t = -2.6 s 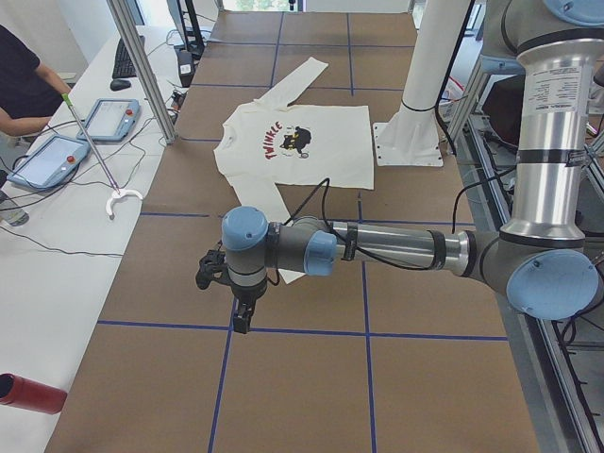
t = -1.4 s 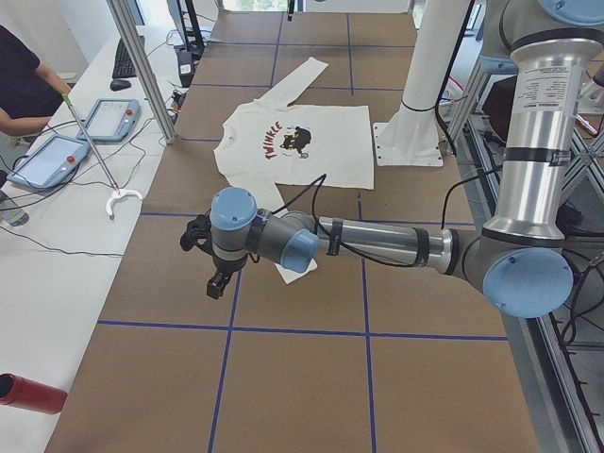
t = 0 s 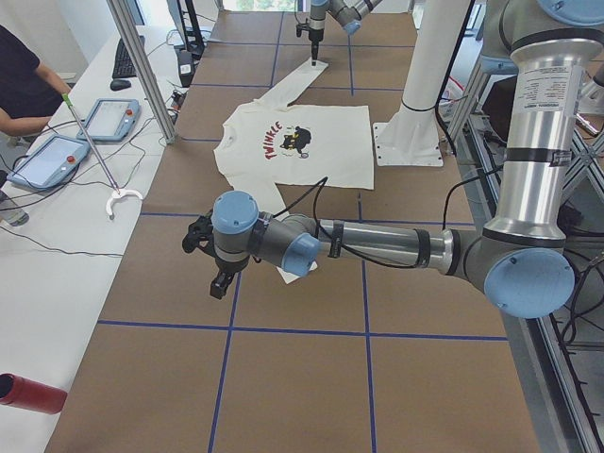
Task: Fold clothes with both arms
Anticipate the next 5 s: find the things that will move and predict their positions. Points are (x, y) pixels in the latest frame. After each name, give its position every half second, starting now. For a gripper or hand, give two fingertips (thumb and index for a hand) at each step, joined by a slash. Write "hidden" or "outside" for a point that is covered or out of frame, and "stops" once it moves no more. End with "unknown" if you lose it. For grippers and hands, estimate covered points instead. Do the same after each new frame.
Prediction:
robot's right gripper: (314, 66)/(314, 58) (317, 66)/(317, 57) (318, 66)/(319, 57) (318, 67)/(319, 58) (319, 66)/(319, 62) (318, 64)/(318, 63) (314, 61)/(314, 61) (289, 66)/(289, 66) (253, 79)/(253, 79) (250, 117)/(250, 117) (257, 133)/(257, 133)

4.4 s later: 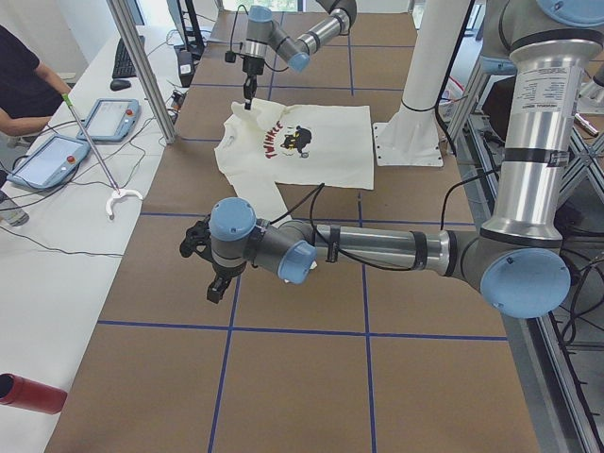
human hand on the right: (69, 91)/(68, 96) (69, 91)/(68, 96) (69, 91)/(68, 96) (66, 92)/(66, 98) (44, 104)/(49, 109) (27, 112)/(34, 118) (19, 115)/(21, 123) (12, 117)/(12, 127) (20, 117)/(21, 125) (28, 117)/(30, 124) (37, 114)/(40, 120)
robot's left gripper: (219, 296)/(237, 267) (219, 299)/(236, 270) (219, 299)/(236, 270) (219, 300)/(236, 272) (217, 309)/(234, 280) (222, 286)/(233, 257) (263, 265)/(262, 238) (287, 266)/(280, 242) (297, 278)/(288, 256) (302, 281)/(293, 259) (303, 281)/(294, 261)
robot's right gripper: (248, 112)/(249, 112) (256, 132)/(256, 132) (259, 137)/(259, 137) (262, 142)/(262, 140) (264, 144)/(265, 140) (260, 131)/(264, 123) (267, 91)/(267, 80) (274, 62)/(273, 53) (277, 56)/(276, 48) stops

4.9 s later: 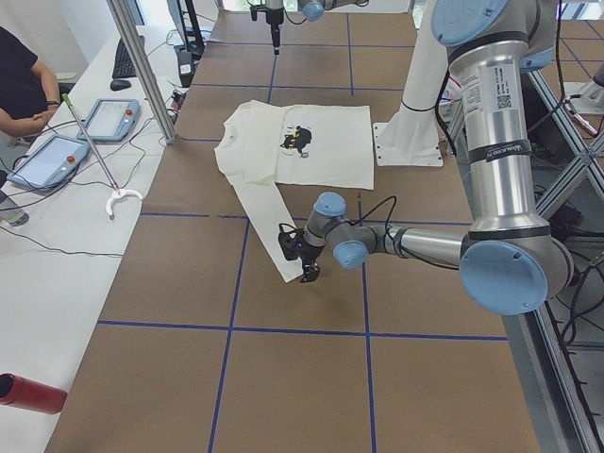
cream long-sleeve printed shirt: (289, 159) (289, 158) (289, 158) (290, 157) (290, 156) (291, 154) (293, 149) (294, 146) stops
human hand on the right: (33, 117)/(37, 123) (46, 108)/(48, 113) (58, 99)/(59, 104) (69, 91)/(68, 96) stops
robot's left gripper: (303, 281)/(294, 260) (302, 281)/(295, 263) (300, 277)/(296, 267) (298, 268)/(298, 268) (295, 251)/(295, 250) (276, 205)/(276, 204) (262, 141)/(262, 140) (253, 94)/(253, 94) (251, 89)/(251, 89) (263, 91)/(263, 91) (276, 92)/(276, 90)
robot's right gripper: (277, 55)/(276, 47) (277, 55)/(276, 47) (277, 55)/(276, 47) (277, 55)/(275, 46) (280, 54)/(279, 46) (293, 50)/(292, 41) (298, 46)/(297, 37) stops

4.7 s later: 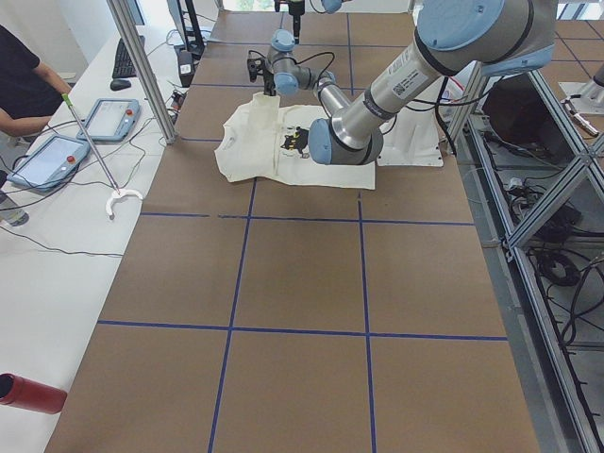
robot's left gripper: (267, 94)/(267, 93) (281, 94)/(279, 84) (279, 98)/(277, 79) (282, 116)/(283, 99) (296, 147)/(302, 129) (308, 155)/(315, 137) (310, 152)/(317, 134) (310, 151)/(317, 133) (310, 151)/(317, 133) (314, 155)/(318, 136) (348, 168)/(344, 150)
robot's right gripper: (298, 44)/(298, 35) (296, 45)/(297, 36) (296, 46)/(296, 37) (303, 67)/(305, 59) (328, 95)/(331, 87) (354, 110)/(357, 100) (360, 112)/(362, 101) (362, 113)/(364, 105) (364, 111)/(365, 109) (365, 109)/(365, 108) (361, 105)/(361, 105)

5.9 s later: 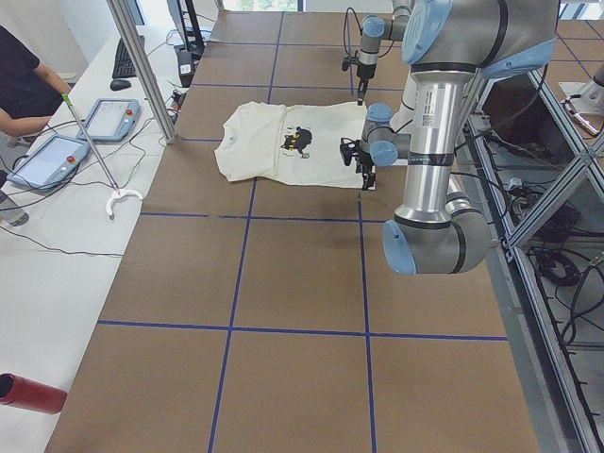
cream long-sleeve printed shirt: (294, 144) (294, 144) (294, 144) (294, 144) (294, 144) (294, 144) (294, 143) (305, 138) (312, 136) stops
robot's left gripper: (364, 190)/(358, 174) (369, 192)/(363, 176) (371, 193)/(365, 178) (371, 193)/(366, 180) (369, 190)/(367, 185) (369, 189)/(368, 186) (371, 180)/(371, 179) (378, 159)/(378, 159) (394, 144)/(394, 143) (394, 138)/(394, 137) (368, 136)/(368, 136)
robot's right gripper: (360, 106)/(360, 105) (359, 105)/(359, 105) (358, 105)/(358, 104) (358, 104)/(358, 104) (357, 104)/(357, 104) (357, 104)/(357, 104) (356, 102)/(356, 102) (360, 89)/(360, 89) (378, 74)/(378, 73) (375, 72)/(375, 71) (347, 75)/(348, 75)

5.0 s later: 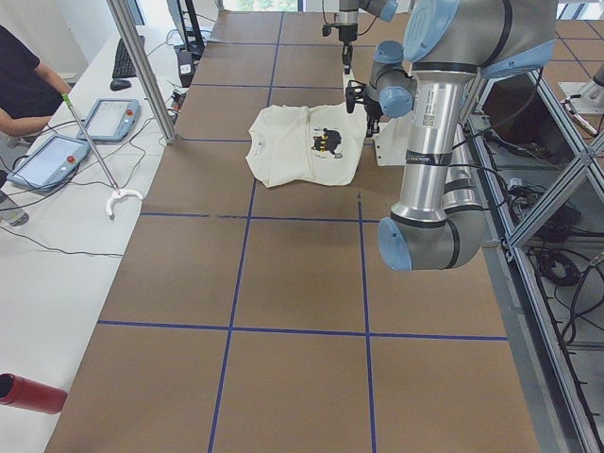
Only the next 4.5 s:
cream long-sleeve printed shirt: (311, 140) (304, 140) (297, 141) (293, 142) (291, 143) stops
robot's left gripper: (368, 136)/(368, 136) (341, 146)/(341, 145) (320, 149)/(320, 148) (299, 152)/(299, 152) (269, 167)/(269, 166) (261, 178)/(261, 178) (261, 172)/(261, 172) (261, 173)/(261, 172) (262, 172)/(261, 159) (266, 166)/(266, 147)
robot's right gripper: (347, 75)/(348, 75) (321, 72)/(321, 72) (306, 69)/(306, 69) (290, 74)/(290, 74) (279, 81)/(280, 81) (275, 87)/(275, 86) (273, 91)/(273, 91) (273, 94)/(275, 92) (274, 92)/(280, 85) (293, 95)/(299, 87)

